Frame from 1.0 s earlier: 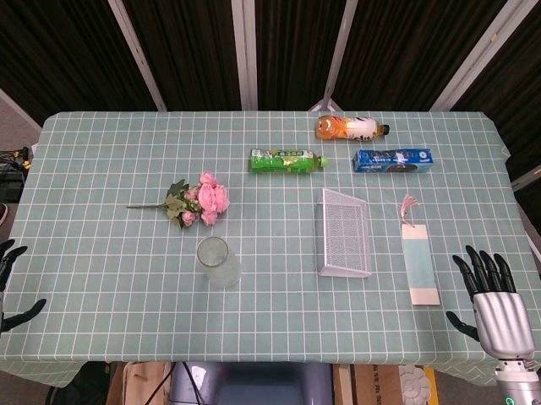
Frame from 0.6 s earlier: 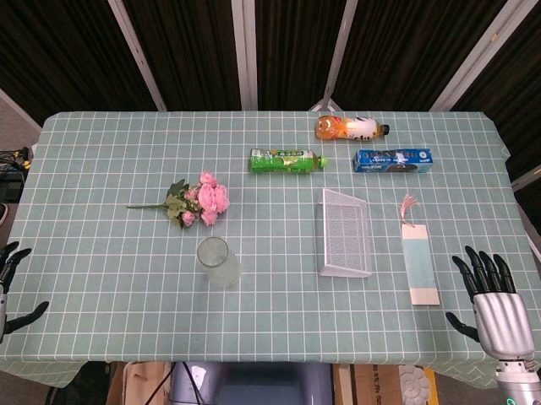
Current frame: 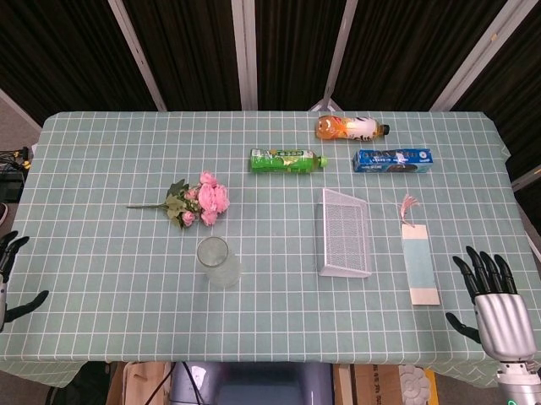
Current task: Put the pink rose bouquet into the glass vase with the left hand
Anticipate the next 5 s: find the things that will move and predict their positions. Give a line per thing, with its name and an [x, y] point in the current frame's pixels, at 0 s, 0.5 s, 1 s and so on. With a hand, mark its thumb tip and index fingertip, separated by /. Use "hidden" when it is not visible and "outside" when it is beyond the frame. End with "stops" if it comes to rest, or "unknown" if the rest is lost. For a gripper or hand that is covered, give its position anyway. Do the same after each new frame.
pink rose bouquet: [194, 201] [194, 201] [194, 201] [194, 201] [197, 202] [191, 194] [162, 158] [137, 147] [169, 183] [207, 215] [221, 229]
left robot hand: [47, 292]/[29, 238] [104, 237]/[103, 181] [152, 226]/[156, 175] [180, 225]/[188, 177] [198, 216]/[203, 185] [193, 207]/[191, 177] [166, 175]/[149, 142] [150, 178]/[130, 154] [174, 219]/[158, 187] [204, 246]/[195, 216] [213, 256]/[208, 226]

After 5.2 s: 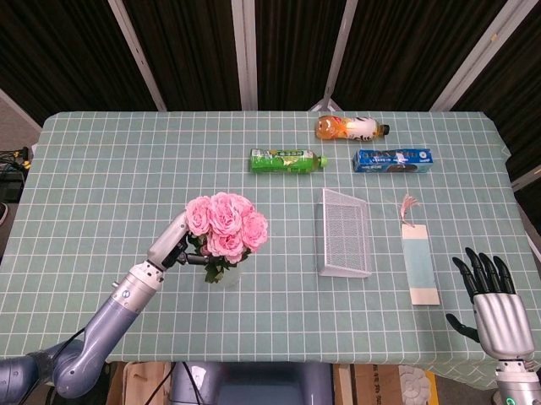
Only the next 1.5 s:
left robot hand: [216, 260]/[213, 230] [211, 268]/[210, 207] [145, 276]/[145, 209] [82, 289]/[74, 228]

